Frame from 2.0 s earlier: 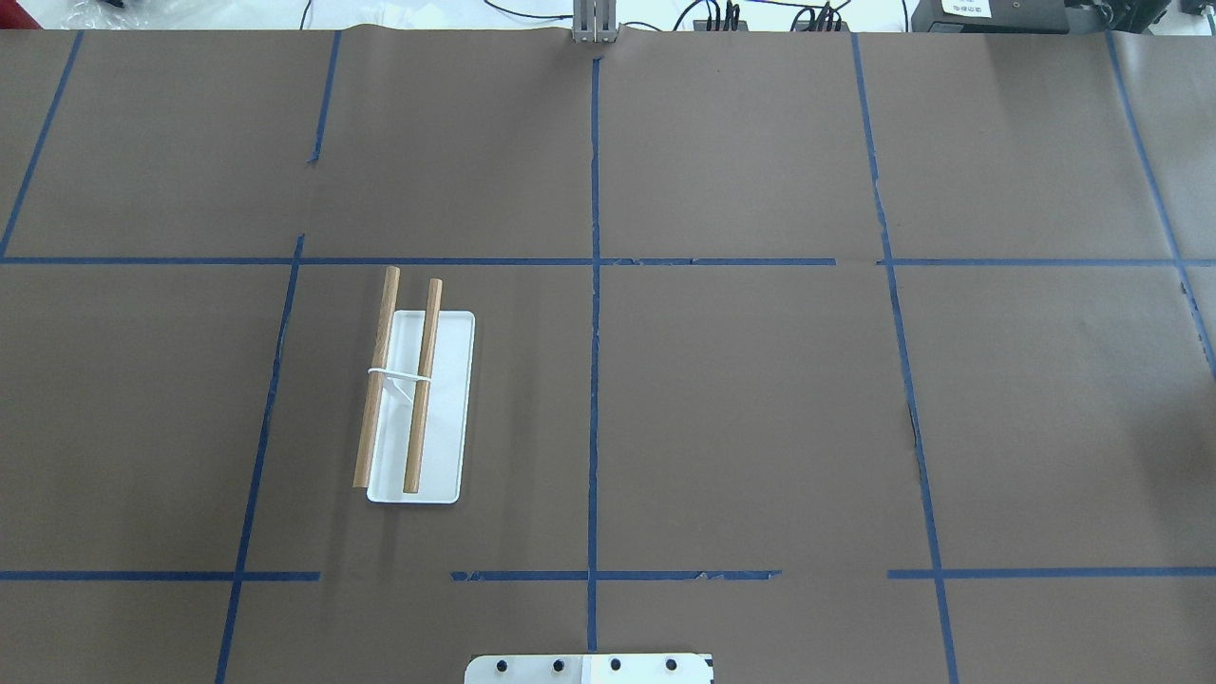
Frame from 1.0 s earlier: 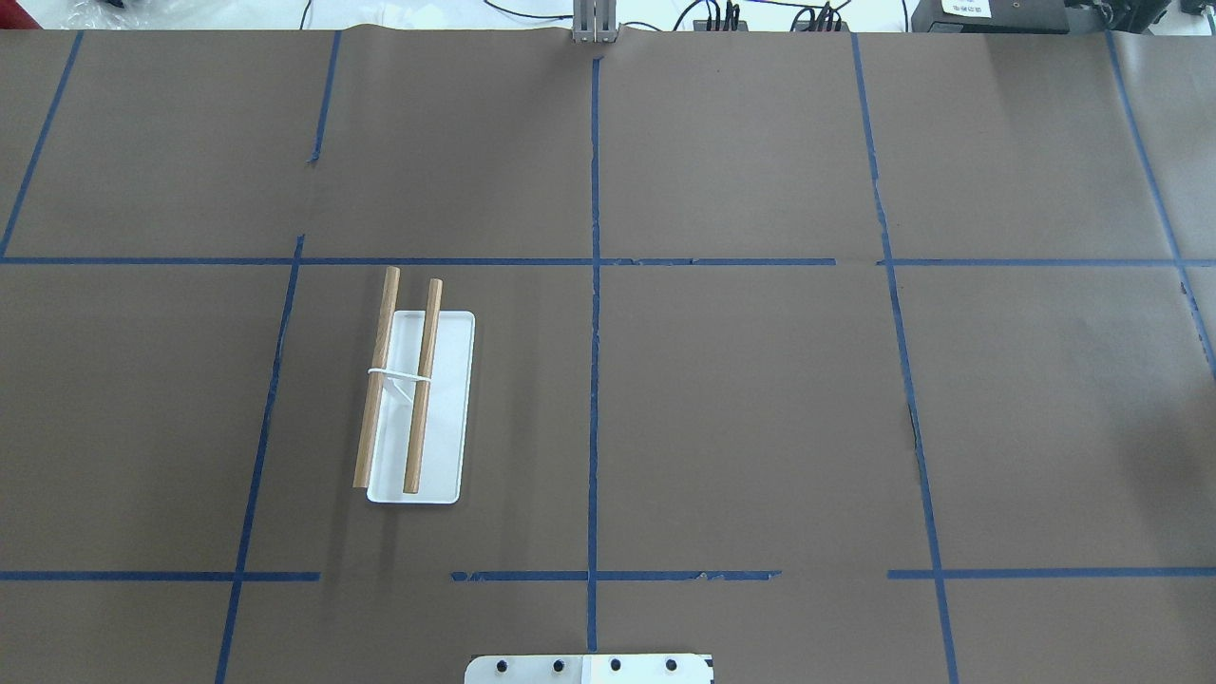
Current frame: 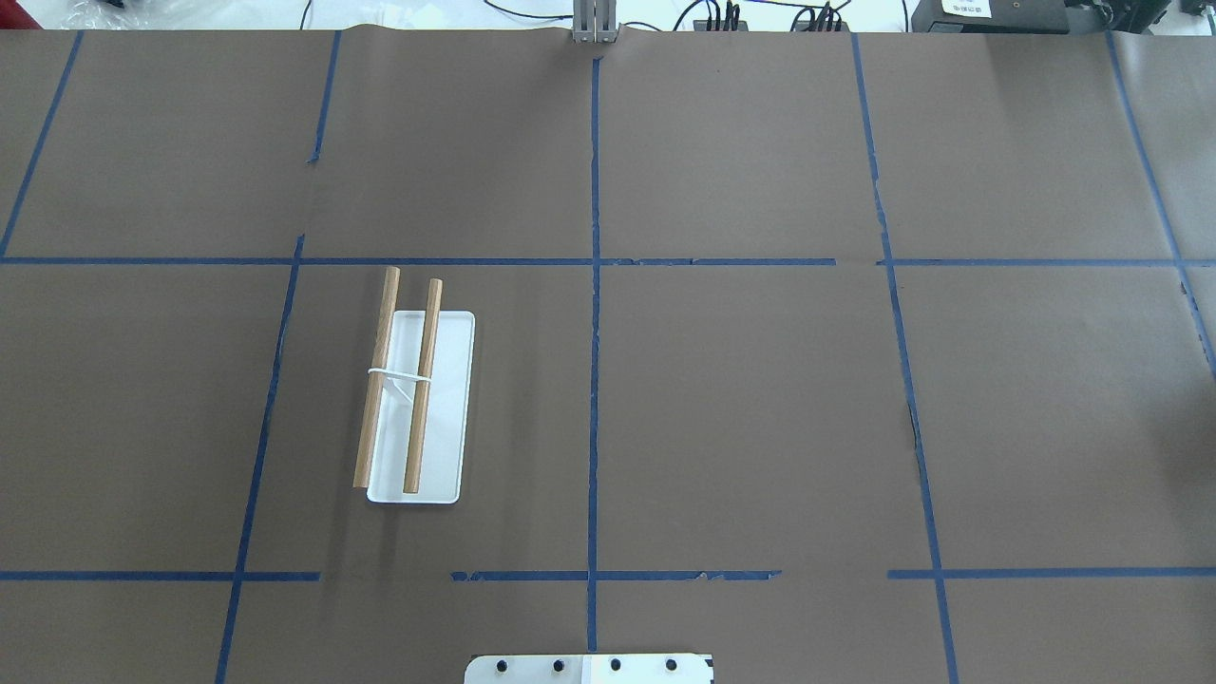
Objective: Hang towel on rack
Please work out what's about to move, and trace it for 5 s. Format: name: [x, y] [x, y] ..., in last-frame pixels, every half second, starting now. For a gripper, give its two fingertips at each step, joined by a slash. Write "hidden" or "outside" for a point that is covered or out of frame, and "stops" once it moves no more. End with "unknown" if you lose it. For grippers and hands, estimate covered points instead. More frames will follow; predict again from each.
purple towel: hidden hidden hidden hidden [1182, 299] [1045, 218] [883, 206] [825, 218] [663, 266] [629, 274] [627, 272]
robot's left gripper: outside outside outside outside outside outside [187, 98]/[260, 94] [377, 182]/[446, 138] [498, 241]/[558, 183] [546, 256]/[589, 188] [564, 253]/[598, 186]
robot's right gripper: outside outside outside outside outside [1086, 180]/[1089, 177] [916, 172]/[919, 169] [789, 210]/[791, 207] [684, 242]/[688, 238] [660, 245]/[663, 241] [658, 245]/[661, 241]

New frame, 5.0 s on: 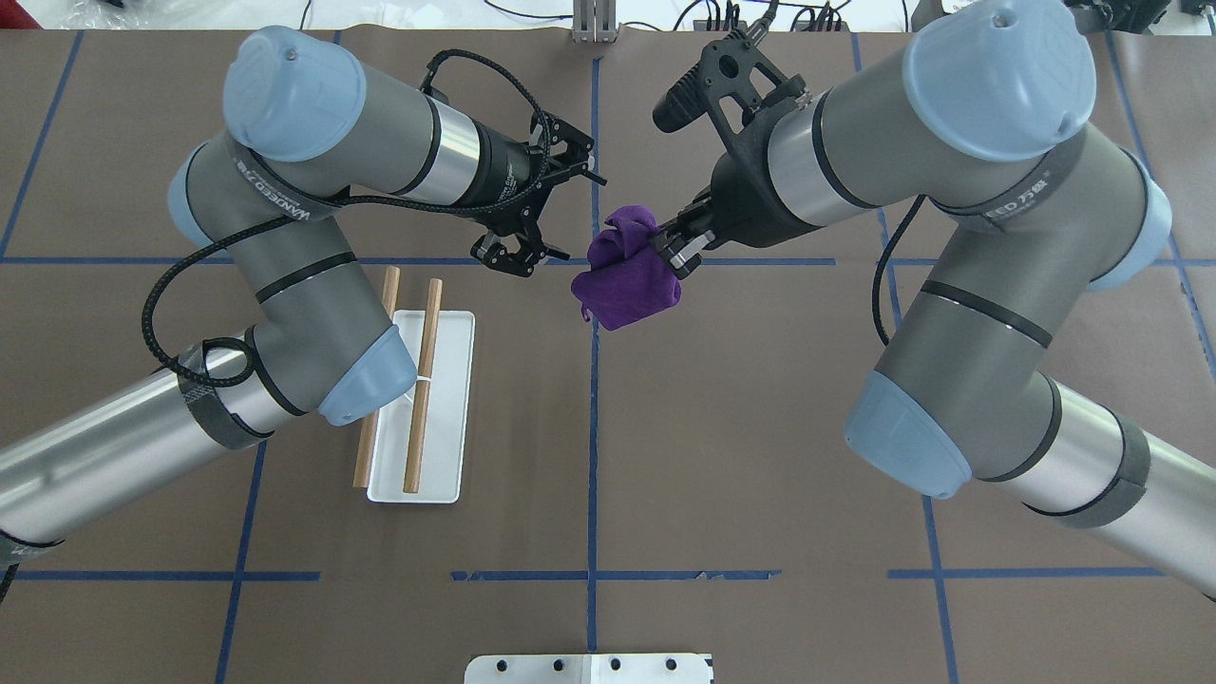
purple towel: [627, 272] [621, 272] [619, 274] [618, 276] [600, 274] [547, 279] [497, 311] [465, 325] [448, 325] [431, 325] [422, 325]
robot's left gripper: [565, 253]/[600, 185] [578, 256]/[611, 189] [597, 247]/[614, 213] [605, 233]/[606, 231] [598, 232]/[599, 230] [553, 227]/[555, 224] [471, 264]/[472, 263] [369, 293]/[371, 291] [315, 284]/[317, 283] [302, 291]/[318, 281] [233, 303]/[294, 277]
robot's right gripper: [657, 245]/[660, 241] [650, 246]/[653, 243] [648, 248]/[651, 244] [648, 248]/[652, 245] [665, 247]/[670, 242] [711, 267]/[766, 231] [809, 260]/[869, 223] [932, 232]/[983, 189] [997, 214]/[1043, 168] [1003, 212]/[1049, 166] [1057, 209]/[1106, 172]

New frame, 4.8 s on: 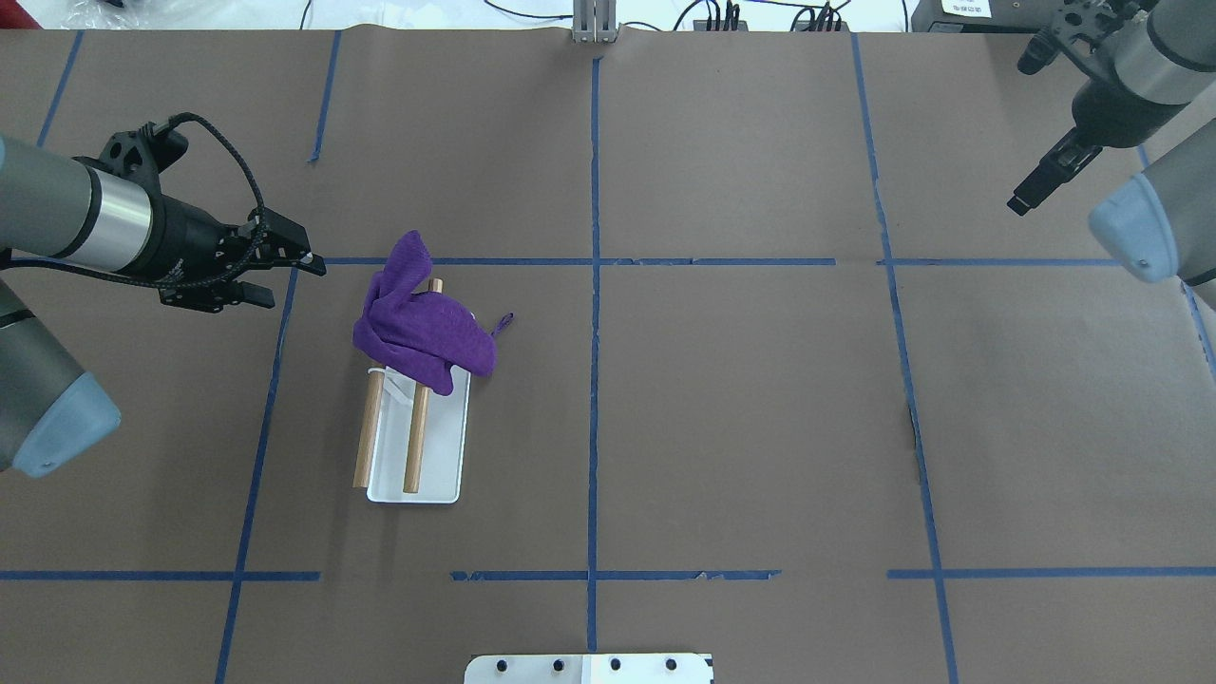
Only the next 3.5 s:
robot's left gripper: [278, 298]/[321, 273] [145, 291]/[209, 286] outside outside outside outside outside outside
robot's right gripper: [1014, 210]/[1061, 166] [1151, 218]/[1205, 187] outside outside stops

